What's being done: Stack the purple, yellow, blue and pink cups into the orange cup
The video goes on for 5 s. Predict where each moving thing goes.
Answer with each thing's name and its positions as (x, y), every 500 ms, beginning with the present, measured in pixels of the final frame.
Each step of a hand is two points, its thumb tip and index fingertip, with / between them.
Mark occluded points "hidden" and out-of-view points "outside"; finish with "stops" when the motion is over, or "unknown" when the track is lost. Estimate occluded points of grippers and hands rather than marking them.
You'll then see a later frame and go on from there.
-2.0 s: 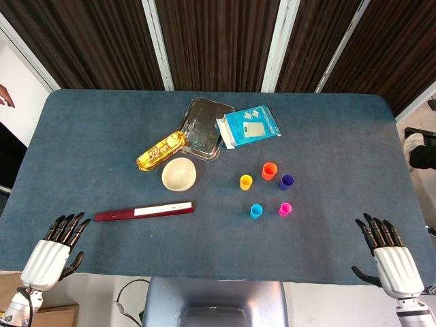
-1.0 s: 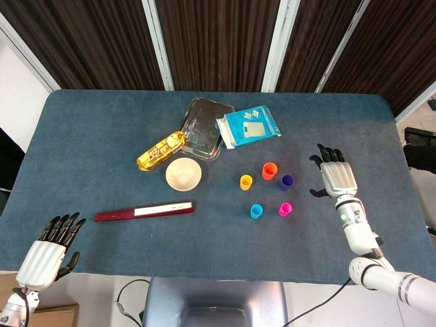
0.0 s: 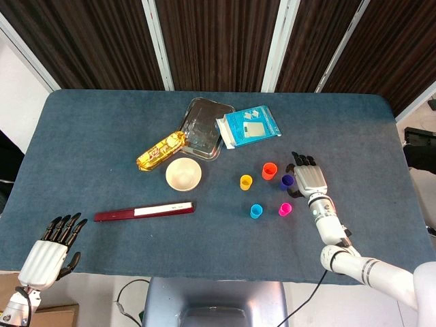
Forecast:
purple cup: (286, 182) (287, 181) (282, 166) (274, 162) (271, 167) (270, 170) (270, 170) (270, 170) hidden (270, 170) (270, 170)
yellow cup: (246, 182) (246, 182) (246, 182) (246, 182) (246, 182) (246, 181) (245, 181) (247, 181) (251, 170) (273, 163) (270, 167)
right robot hand: (288, 189)/(287, 172) (286, 188)/(286, 173) (281, 174)/(281, 158) (272, 169)/(272, 155) (266, 175)/(266, 153) (256, 182)/(253, 153) (246, 189)/(242, 168) (247, 187)/(244, 174) (250, 177)/(249, 163) (271, 170)/(272, 155) (270, 175)/(268, 159)

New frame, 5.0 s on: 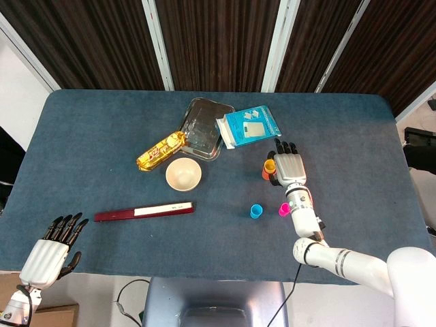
blue cup: (256, 211) (256, 211) (256, 211) (256, 211) (256, 211) (257, 201) (266, 173) (272, 162) (271, 167) stops
right robot hand: (270, 175)/(268, 159) (262, 202)/(253, 173) (256, 215)/(246, 191) (254, 218)/(247, 201) (255, 218)/(250, 204) (255, 207)/(252, 195) (264, 180)/(263, 167) (270, 169)/(270, 156) (271, 173)/(270, 153) (278, 189)/(273, 157) (290, 222)/(279, 189)

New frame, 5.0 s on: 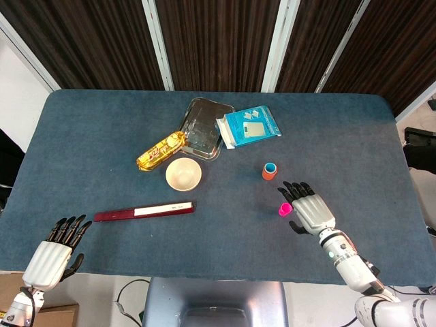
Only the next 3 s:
pink cup: (285, 209) (285, 209) (285, 209) (284, 206) (283, 198) (278, 157) (272, 163)
right robot hand: (290, 222)/(279, 189) (289, 217)/(281, 197) (285, 215)/(281, 201) (284, 212)/(281, 200) (283, 204)/(281, 191) (277, 163)/(277, 151) (270, 170)/(271, 157)

